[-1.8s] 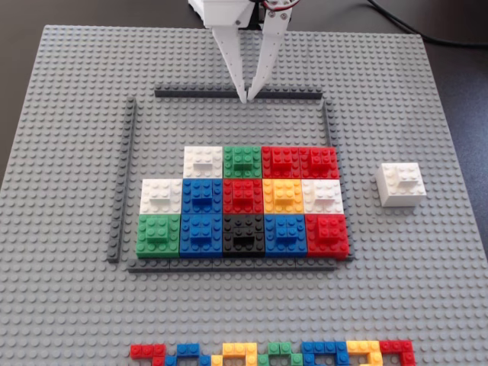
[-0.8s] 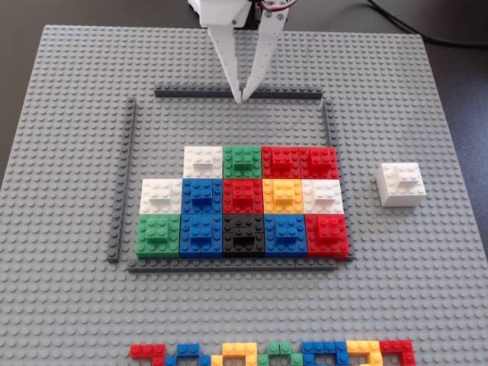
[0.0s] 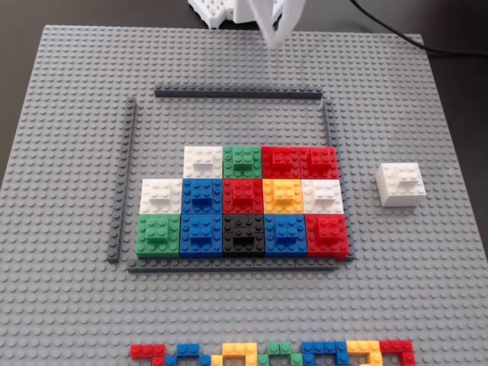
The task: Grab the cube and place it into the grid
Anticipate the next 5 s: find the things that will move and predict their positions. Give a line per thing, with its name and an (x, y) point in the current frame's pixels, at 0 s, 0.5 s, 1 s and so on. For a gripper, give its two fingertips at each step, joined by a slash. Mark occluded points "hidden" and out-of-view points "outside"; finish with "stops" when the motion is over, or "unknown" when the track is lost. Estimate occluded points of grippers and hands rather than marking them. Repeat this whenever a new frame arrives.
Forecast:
white Lego cube: (401, 185) (401, 185) (401, 185) (401, 185) (401, 185) (401, 185) (401, 185) (402, 186) (396, 175) (365, 122) (334, 69)
white robot gripper: (271, 47)/(275, 47) (327, 73)/(332, 72) (382, 99)/(390, 97) (419, 133)/(429, 130) (400, 162)/(467, 161) (394, 174)/(461, 174) (395, 175)/(446, 175) (395, 177)/(431, 176) (389, 167)/(412, 166) (357, 111)/(380, 110) (324, 55)/(348, 55)

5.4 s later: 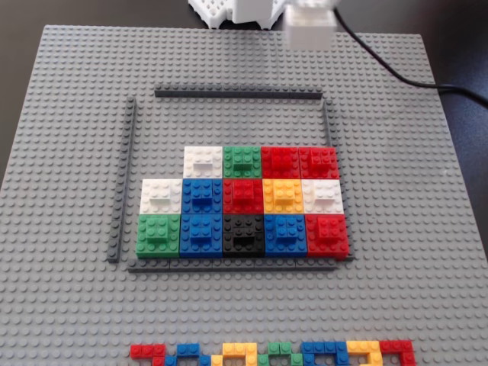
white Lego cube: (310, 27) (214, 27) (170, 57) (153, 125) (156, 149) (160, 157) (162, 161) stops
white robot gripper: (298, 11)/(322, 11) (203, 12)/(227, 14) (158, 46)/(184, 47) (142, 116)/(166, 118) (144, 140)/(168, 141) (149, 150)/(173, 151) (152, 155)/(175, 156) (153, 159)/(176, 160) (152, 159)/(176, 160) (149, 158)/(177, 161) (145, 153)/(187, 159)

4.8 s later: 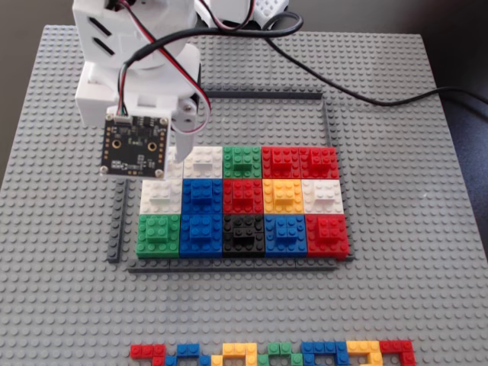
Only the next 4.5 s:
white robot gripper: (147, 156)/(180, 161) (142, 149)/(197, 156) (184, 82)/(203, 83) outside (237, 12)/(241, 11) (237, 48)/(242, 46) (235, 89)/(240, 87) (235, 106)/(241, 104) (239, 106)/(244, 103) (239, 106)/(245, 103)

